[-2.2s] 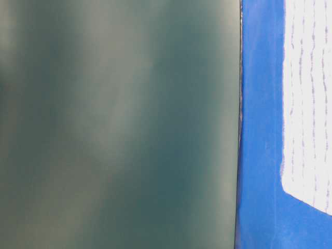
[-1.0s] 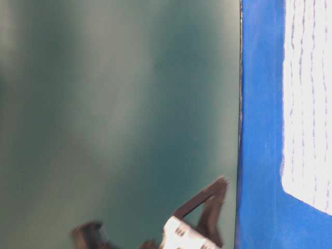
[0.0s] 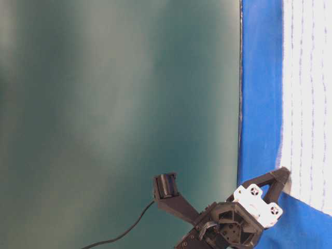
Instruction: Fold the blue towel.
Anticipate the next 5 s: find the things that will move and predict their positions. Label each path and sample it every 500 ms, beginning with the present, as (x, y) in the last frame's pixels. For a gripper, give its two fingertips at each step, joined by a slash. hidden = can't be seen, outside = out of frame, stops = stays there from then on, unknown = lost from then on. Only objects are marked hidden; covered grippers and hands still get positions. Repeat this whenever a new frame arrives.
white towel with blue stripes: (308, 103) (300, 104) (293, 106) (310, 113) (321, 122) (327, 118) (329, 92) (331, 66) (331, 64) (331, 64) (301, 92)
robot's left gripper: (281, 175)/(286, 171) (273, 173)/(275, 172) (245, 172)/(247, 172) (289, 200)/(292, 201) (325, 228)/(329, 231) (326, 221)/outside (295, 202)/(323, 215) (292, 195)/(317, 202) (326, 201)/outside outside (290, 206)/(293, 207)

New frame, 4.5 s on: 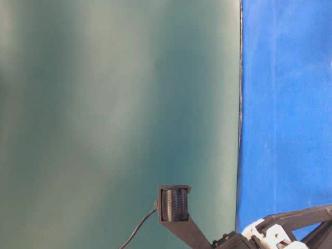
white towel with blue stripes: (331, 64) (300, 93) (268, 122) (265, 86) (262, 49) (268, 27) (267, 6) (278, 33) (290, 60) (296, 66) (298, 66)
robot's left gripper: outside (281, 207)/(284, 207) (212, 215)/(213, 216) (203, 164)/(204, 166) (221, 59)/(222, 57) outside outside outside outside outside (303, 88)/(331, 71)
robot's right gripper: outside outside outside outside (183, 24)/(180, 18) (175, 67)/(171, 60) (173, 26)/(169, 19) (204, 47)/(199, 41) (217, 91)/(212, 85) (226, 100)/(217, 88) (212, 97)/(200, 83)

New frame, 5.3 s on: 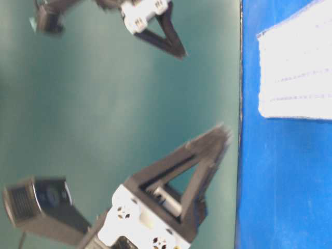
white towel with blue stripes: (298, 66) (298, 66) (298, 66) (298, 66) (298, 67) (297, 68) (298, 68) (289, 74) (282, 74) (294, 70) (312, 67)
robot's left gripper: (218, 136)/(217, 130) (168, 192)/(162, 194) (175, 172)/(172, 164) (209, 140)/(216, 119) (253, 120)/(265, 98) (263, 108)/(264, 105) (257, 109)/(258, 107) (233, 112)/(234, 110) (234, 116)/(235, 114) (275, 123)/(278, 122) outside
robot's right gripper: (179, 58)/(171, 48) outside (195, 4)/outside (237, 43)/(228, 26) (269, 56)/(259, 39) (270, 54)/(265, 48) (263, 52)/(259, 46) (245, 57)/(241, 51) (224, 48)/(220, 43) (261, 22)/(255, 22) outside

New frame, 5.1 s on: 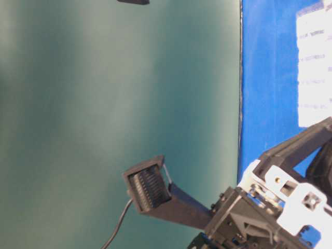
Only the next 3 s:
robot's left gripper: outside outside (321, 123)/outside (212, 217)/(217, 236) outside outside outside

